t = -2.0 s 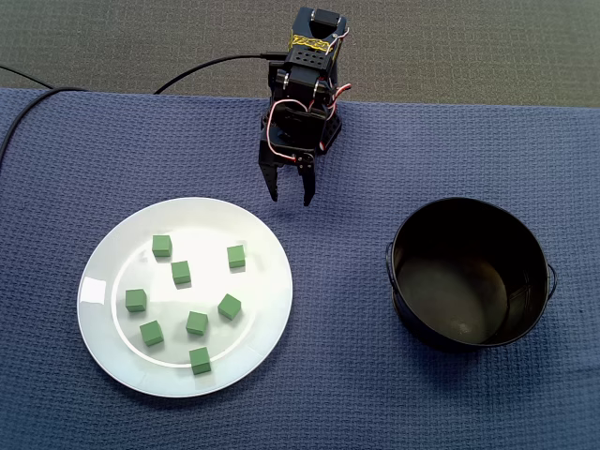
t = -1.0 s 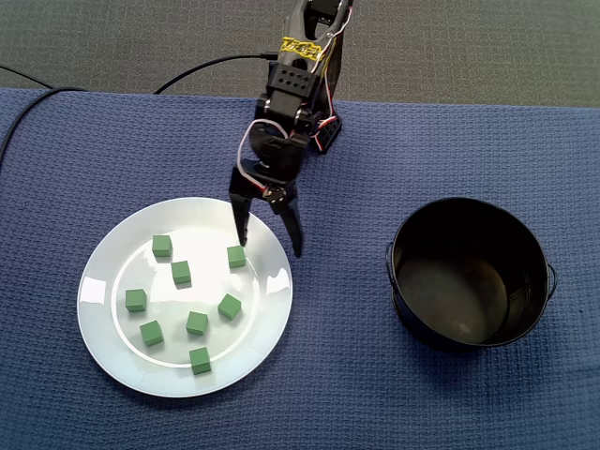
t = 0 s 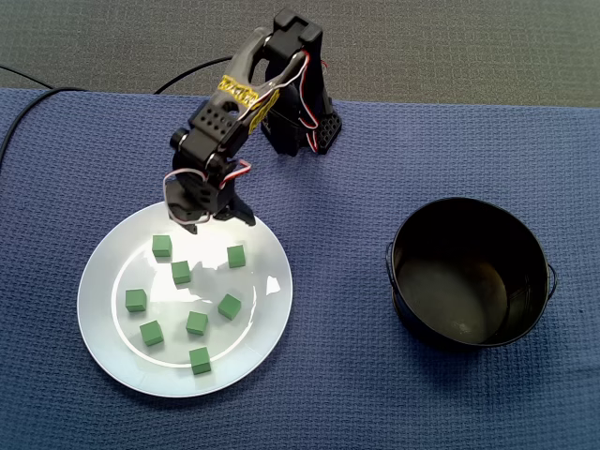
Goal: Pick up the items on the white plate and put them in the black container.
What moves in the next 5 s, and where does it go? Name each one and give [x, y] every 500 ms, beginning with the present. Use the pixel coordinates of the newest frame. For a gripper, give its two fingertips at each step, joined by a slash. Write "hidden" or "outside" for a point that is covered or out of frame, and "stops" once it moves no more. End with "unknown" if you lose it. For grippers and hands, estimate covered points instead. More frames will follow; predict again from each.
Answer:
green cube: [236, 256] [236, 256] [236, 256] [229, 256] [285, 231] [387, 188] [468, 167] [472, 230] [475, 281] [478, 286] [480, 291]
gripper: [195, 238]/[236, 240] [209, 251]/[248, 255] [209, 261]/[241, 265] [215, 259]/[225, 261] [208, 266]/[211, 267] [224, 231]/[227, 232] [488, 192]/[492, 189] [485, 271]/[488, 270] [455, 288]/[471, 284] [379, 259]/[418, 259] [179, 215]/[214, 232]

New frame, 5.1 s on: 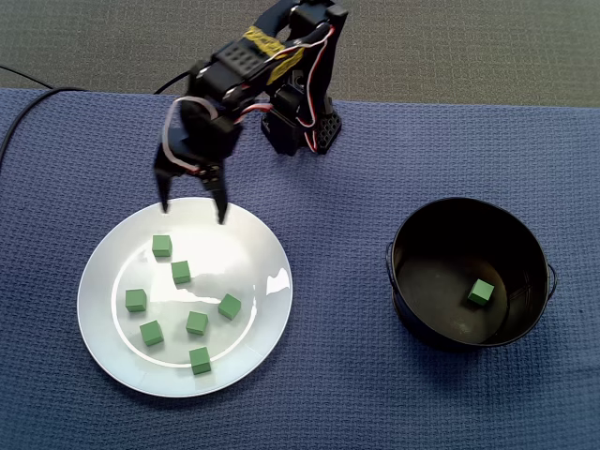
green cube: [161, 246] [161, 246] [161, 246] [155, 245] [148, 245] [139, 245] [140, 235] [267, 190] [454, 229] [478, 263] [464, 291]
gripper: [161, 216]/[196, 230] [138, 220]/[172, 230] [131, 241]/[163, 256] [130, 246]/[159, 259] [136, 248]/[150, 254] [139, 246]/[141, 248] [98, 246]/[100, 248] [275, 175]/[278, 173] [483, 226]/[487, 224] [449, 286]/[452, 286] [442, 270]/[479, 266]

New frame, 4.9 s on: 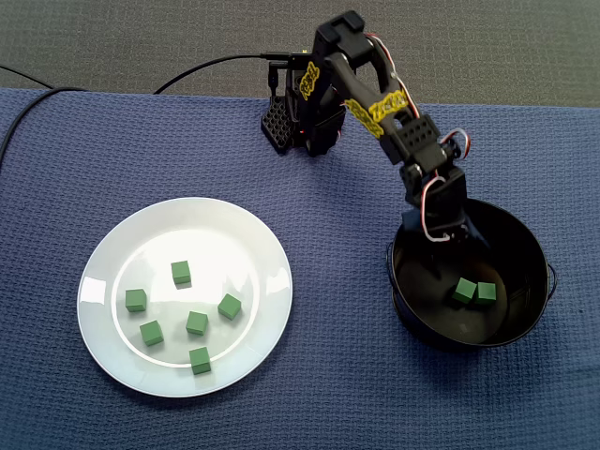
green cube: [181, 272] [181, 272] [181, 272] [181, 272] [181, 272] [181, 272] [181, 272] [179, 270] [170, 261] stops
gripper: [440, 279]/[474, 277] [357, 210]/[397, 204] [185, 243]/[223, 249] [159, 259]/[197, 266] [157, 269]/[204, 280] [151, 278]/[197, 291] [150, 283]/[175, 290] [153, 282]/[173, 288] [158, 279]/[158, 279] [151, 273]/[160, 281] [147, 232]/[151, 257]

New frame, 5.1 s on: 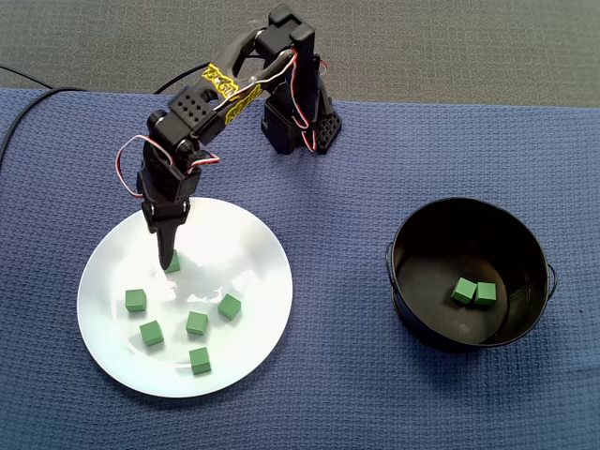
green cube: [170, 261] [170, 261] [169, 259] [168, 254] [140, 226] [318, 181] [501, 201] [476, 279] [468, 289] stops
gripper: [151, 234]/[153, 259] [171, 236]/[171, 257] [164, 243]/[165, 255] [162, 247]/[162, 250] [122, 231]/[121, 233] [272, 131]/[275, 129] [508, 232]/[512, 231] [458, 287]/[464, 286] [442, 226]/[482, 225] [235, 245]/[251, 269] [223, 281]/[248, 307]

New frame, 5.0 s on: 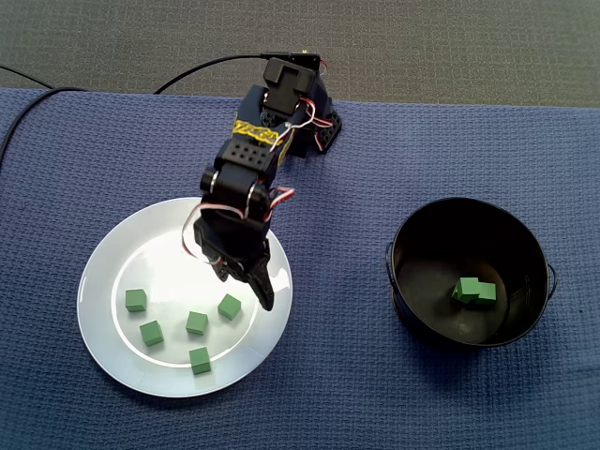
green cube: [230, 307] [230, 307] [230, 307] [230, 307] [226, 305] [200, 300] [219, 228] [354, 195] [493, 251] [477, 275] [477, 275]
gripper: [223, 281]/[248, 307] [211, 279]/[237, 303] [209, 290]/[234, 313] [212, 298]/[235, 319] [214, 300]/[230, 314] [214, 303]/[216, 305] [141, 242]/[142, 244] [458, 140]/[461, 137] [484, 255]/[488, 255] [457, 271]/[487, 275] [334, 225]/[374, 233]

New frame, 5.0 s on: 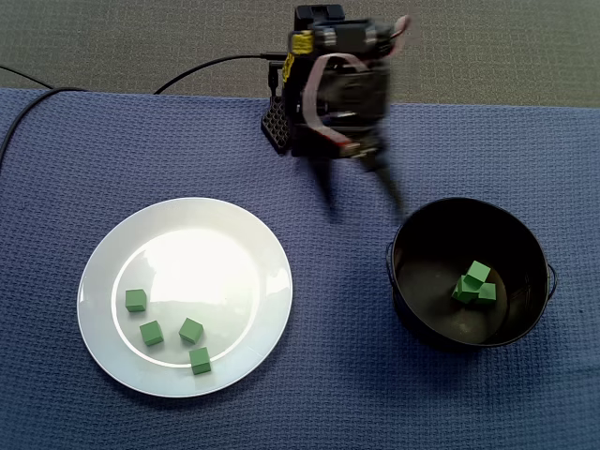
green cube: [191, 330] [191, 330] [191, 330] [191, 330] [191, 330] [191, 330] [185, 326] [178, 323] [277, 276] [441, 224] [455, 248]
gripper: [334, 225]/[374, 233] [177, 279]/[207, 296] [174, 299]/[204, 315] [162, 318]/[188, 334] [165, 325]/[189, 340] [169, 323]/[190, 336] [169, 324]/[175, 329] [165, 326]/[168, 328] [236, 285]/[238, 287] [439, 210]/[443, 211] [444, 240]/[450, 241]

